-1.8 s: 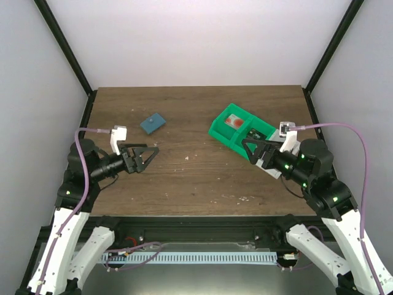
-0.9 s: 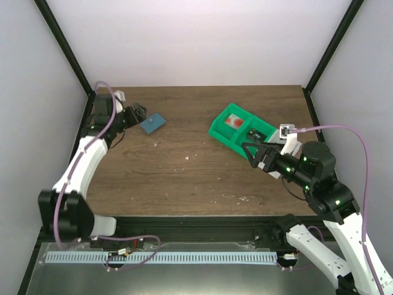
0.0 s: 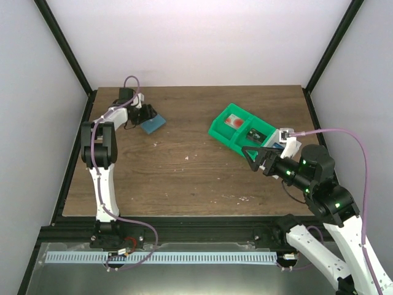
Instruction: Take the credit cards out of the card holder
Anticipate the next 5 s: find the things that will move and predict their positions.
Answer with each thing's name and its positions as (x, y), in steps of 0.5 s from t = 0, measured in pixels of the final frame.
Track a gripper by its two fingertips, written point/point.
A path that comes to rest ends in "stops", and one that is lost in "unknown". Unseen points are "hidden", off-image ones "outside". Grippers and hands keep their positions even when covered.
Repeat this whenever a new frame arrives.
blue card holder: (153, 124) (165, 132) (183, 145) (186, 147) (201, 160) (210, 165) (211, 166) (211, 167) (211, 168) (210, 171) (214, 173)
robot's left gripper: (144, 116)/(154, 112) (159, 125)/(168, 123) (174, 149)/(182, 147) (175, 136)/(183, 134) (189, 149)/(196, 148) (200, 166)/(206, 165) (201, 166)/(206, 165) (201, 168)/(206, 167) (201, 169)/(205, 169) (198, 171)/(203, 170) (206, 172)/(213, 174)
robot's right gripper: (242, 147)/(259, 147) (242, 150)/(260, 152) (234, 164)/(250, 168) (227, 163)/(238, 166) (226, 170)/(234, 172) (224, 175)/(229, 176) (217, 162)/(223, 162) (214, 164)/(219, 164) (215, 166)/(221, 166) (215, 168)/(215, 168) (220, 172)/(220, 172)

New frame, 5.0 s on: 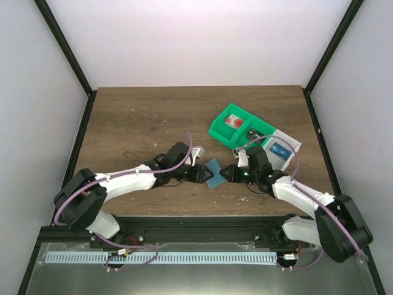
blue card holder: (214, 173) (215, 178) (215, 179) (216, 180) (216, 183) (216, 184) (214, 185) (213, 184) (211, 187) stops
robot's left gripper: (205, 172)/(213, 173) (207, 179)/(215, 180) (208, 180)/(214, 181) (209, 177)/(209, 177) (204, 180)/(204, 180) (206, 180)/(206, 180) (205, 181)/(205, 181) (204, 181)/(204, 181) (201, 185)/(201, 185) stops
robot's right gripper: (220, 172)/(220, 172) (220, 177)/(220, 177) (220, 179)/(220, 179) (220, 179)/(220, 179) (224, 183)/(229, 184) (218, 181)/(231, 181) (209, 188)/(221, 186) (213, 184)/(223, 183) (213, 185)/(224, 183) (207, 190)/(219, 187) (214, 184)/(217, 183)

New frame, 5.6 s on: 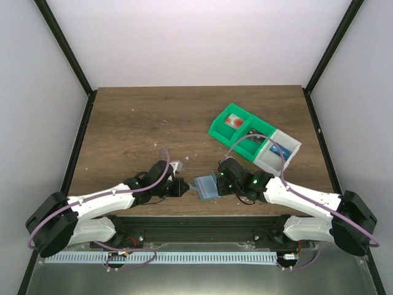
robot's left gripper: (189, 186)/(189, 186) (185, 184)/(185, 184) (189, 182)/(189, 182) (189, 183)/(189, 183) (188, 184)/(188, 184) (188, 185)/(188, 185) (188, 185)/(188, 185) (187, 185)/(189, 185) (186, 176)/(192, 176) (184, 185)/(187, 184) (181, 190)/(182, 190)
robot's right gripper: (220, 183)/(220, 183) (228, 191)/(236, 191) (201, 183)/(212, 182) (195, 190)/(208, 188) (197, 190)/(208, 188) (199, 189)/(209, 187) (197, 191)/(209, 188) (197, 191)/(209, 189) (196, 190)/(206, 189) (198, 192)/(208, 191) (191, 189)/(204, 186)

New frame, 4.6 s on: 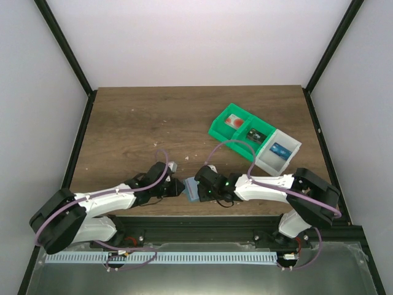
robot's left gripper: (182, 186)/(185, 186) (181, 190)/(182, 190) (181, 190)/(182, 190) (182, 190)/(183, 190) (182, 190)/(183, 190) (182, 190)/(183, 190) (183, 189)/(184, 189) (185, 183)/(191, 183) (190, 185)/(196, 185) stops
robot's right gripper: (198, 192)/(208, 190) (191, 189)/(204, 186) (192, 191)/(206, 187) (196, 190)/(207, 187) (202, 186)/(213, 184) (217, 188)/(221, 187) (219, 192)/(222, 192) (210, 183)/(216, 183) (206, 178)/(210, 178) (213, 190)/(215, 190) (211, 195)/(214, 195)

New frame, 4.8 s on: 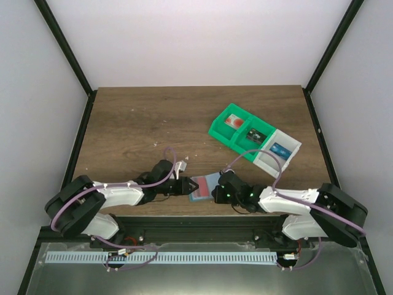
red and white credit card: (201, 187) (200, 187) (200, 186) (200, 186) (200, 185) (200, 185) (201, 184) (204, 182) (206, 181) (208, 182) (210, 183)
robot's left gripper: (193, 186)/(199, 185) (192, 181)/(199, 181) (191, 181)/(200, 180) (191, 180)/(199, 178) (190, 179)/(199, 177) (190, 179)/(199, 177) (193, 177)/(201, 175) (199, 174)/(207, 171) (204, 173)/(212, 171) (207, 170)/(215, 168) (202, 173)/(211, 172)
robot's right gripper: (212, 193)/(215, 193) (209, 197)/(212, 197) (206, 188)/(209, 188) (210, 171)/(213, 171) (215, 179)/(217, 179) (214, 180)/(217, 180) (214, 180)/(217, 180) (214, 180)/(217, 180) (219, 174)/(224, 174) (221, 176)/(226, 176) (221, 188)/(225, 189)

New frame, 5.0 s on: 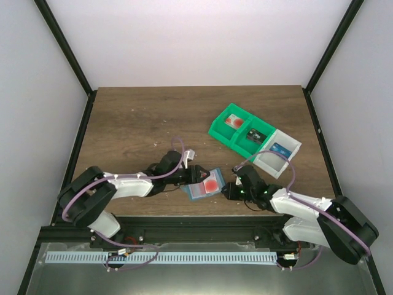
red and white credit card: (210, 183) (210, 183) (210, 184) (205, 185) (203, 185) (203, 184) (203, 184) (202, 183) stops
robot's left gripper: (201, 174)/(210, 172) (199, 179)/(207, 177) (198, 181)/(206, 180) (197, 181)/(204, 179) (196, 183)/(202, 181) (200, 186)/(201, 185) (200, 185)/(201, 184) (200, 184)/(200, 184) (198, 183)/(199, 183) stops
robot's right gripper: (221, 190)/(225, 190) (218, 180)/(222, 180) (216, 182)/(220, 182) (210, 187)/(212, 187) stops

